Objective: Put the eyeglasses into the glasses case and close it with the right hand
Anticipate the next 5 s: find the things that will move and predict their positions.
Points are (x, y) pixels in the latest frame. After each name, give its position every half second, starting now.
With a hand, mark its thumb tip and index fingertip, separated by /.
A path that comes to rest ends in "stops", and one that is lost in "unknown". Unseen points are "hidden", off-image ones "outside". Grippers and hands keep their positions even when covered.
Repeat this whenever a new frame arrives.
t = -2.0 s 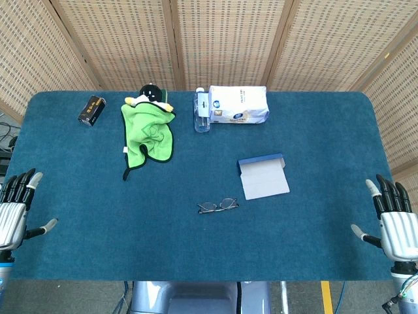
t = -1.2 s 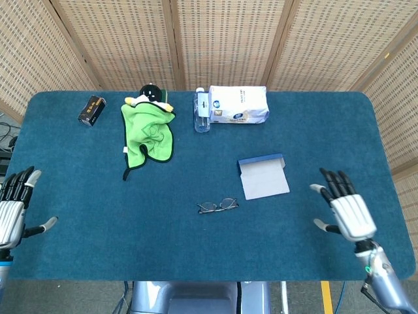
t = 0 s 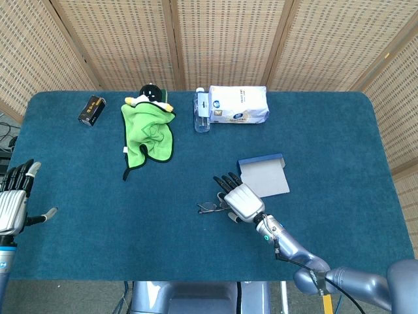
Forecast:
thin-framed eyeglasses: (218, 206) (218, 206) (218, 206) (219, 205) (227, 195) (250, 175) (272, 174) (266, 179) (261, 173) (261, 170) (262, 168)
right robot hand: (229, 214)/(219, 195) (223, 213)/(216, 197) (221, 212)/(216, 198) (220, 210)/(216, 200) (227, 200)/(224, 191) (255, 187)/(246, 169) (278, 184)/(269, 167) (272, 184)/(264, 169) (267, 181)/(259, 164) (266, 176)/(257, 157) (267, 170)/(256, 146)

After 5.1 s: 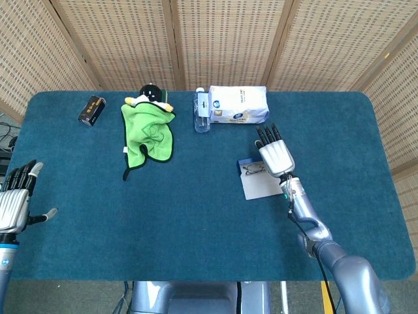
thin-framed eyeglasses: (262, 168) (262, 168) (262, 168) (262, 168) (262, 168) (262, 167) (262, 165) (261, 163) (261, 161) (263, 168) (263, 191)
blue folding glasses case: (263, 177) (263, 177) (263, 177) (263, 177) (263, 177) (263, 176) (262, 174) (261, 171) (260, 166) (262, 171) (261, 194)
right robot hand: (267, 169)/(256, 143) (273, 178)/(261, 151) (277, 196)/(267, 173) (274, 199)/(263, 177) (270, 198)/(260, 177) (269, 198)/(258, 177) (267, 195)/(258, 175) (266, 190)/(259, 172) (266, 183)/(260, 168) (268, 184)/(262, 171) (269, 201)/(263, 190)

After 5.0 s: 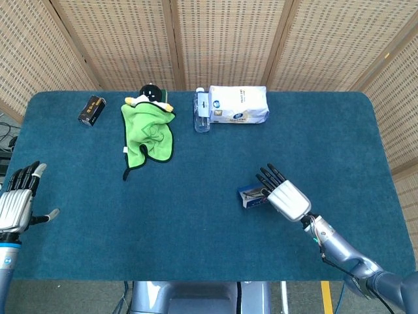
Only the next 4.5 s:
right robot hand: (269, 201)/(263, 190) (265, 198)/(259, 189) (263, 198)/(257, 187) (263, 197)/(256, 186) (264, 198)/(242, 170) (268, 202)/(245, 172) (270, 208)/(246, 181) (263, 205)/(245, 182) (263, 206)/(245, 182) (265, 208)/(242, 177)

